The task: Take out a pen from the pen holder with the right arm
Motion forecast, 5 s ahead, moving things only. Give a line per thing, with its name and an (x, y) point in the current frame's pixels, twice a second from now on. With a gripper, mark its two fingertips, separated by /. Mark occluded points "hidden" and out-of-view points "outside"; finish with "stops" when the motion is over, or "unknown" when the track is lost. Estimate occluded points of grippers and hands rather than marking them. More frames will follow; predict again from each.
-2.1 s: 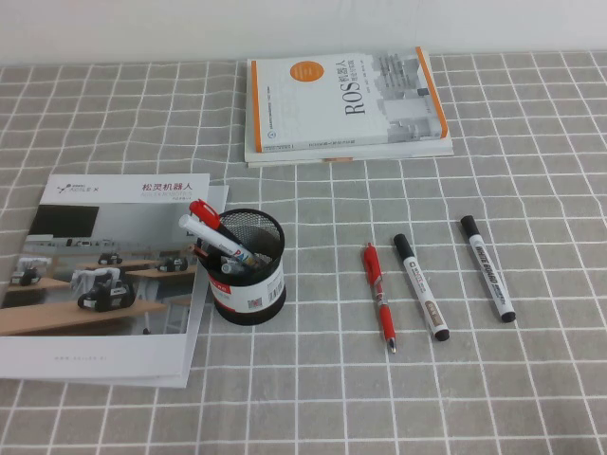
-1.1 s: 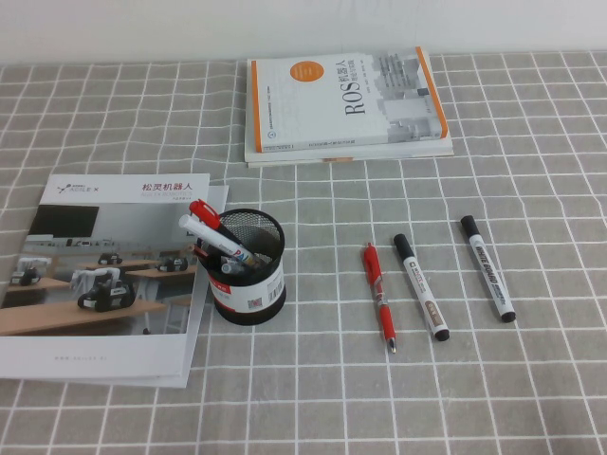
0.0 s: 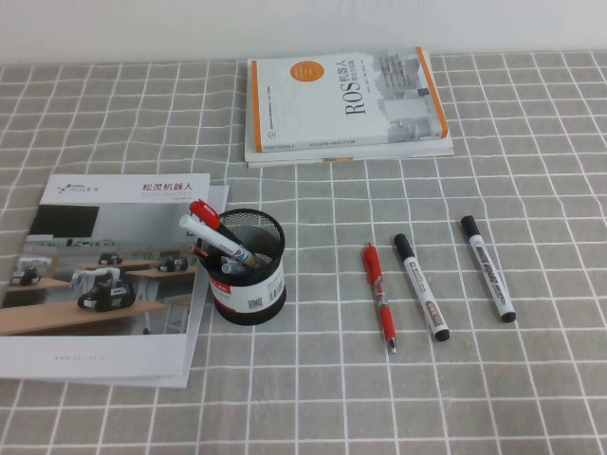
red-capped marker: (231, 239) (231, 239) (231, 239) (231, 239) (231, 239) (231, 239) (231, 239) (231, 239) (230, 240) (227, 242) (217, 249)
white-capped marker: (222, 243) (222, 243) (222, 243) (222, 243) (222, 243) (222, 243) (222, 243) (222, 243) (221, 243) (218, 245) (210, 253)
black robot gripper: outside outside outside (254, 245)/(262, 235) (199, 268)/(224, 238) (173, 292)/(212, 236) (169, 283)/(209, 234) (167, 268)/(202, 230) (167, 258)/(193, 231) (171, 248)/(190, 229) (171, 236)/(185, 223)

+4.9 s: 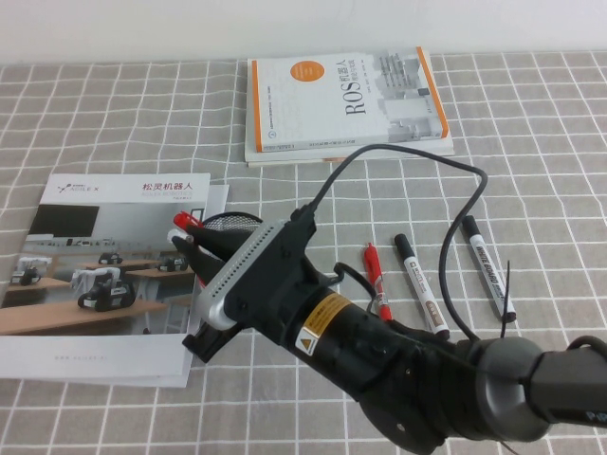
dark red pencil with eraser: (225, 273) (218, 263) (216, 240) (252, 184) (369, 232) (451, 267) (457, 271) (462, 276) (457, 285) stops
black robot gripper: (173, 239)/(187, 227) (166, 223)/(180, 210) (167, 184)/(181, 169) (219, 110)/(235, 95) (340, 141)/(348, 132) (424, 184)/(433, 178) (426, 196)/(435, 191) (426, 209)/(438, 204) (438, 192)/(461, 183) (467, 154)/(492, 146) outside

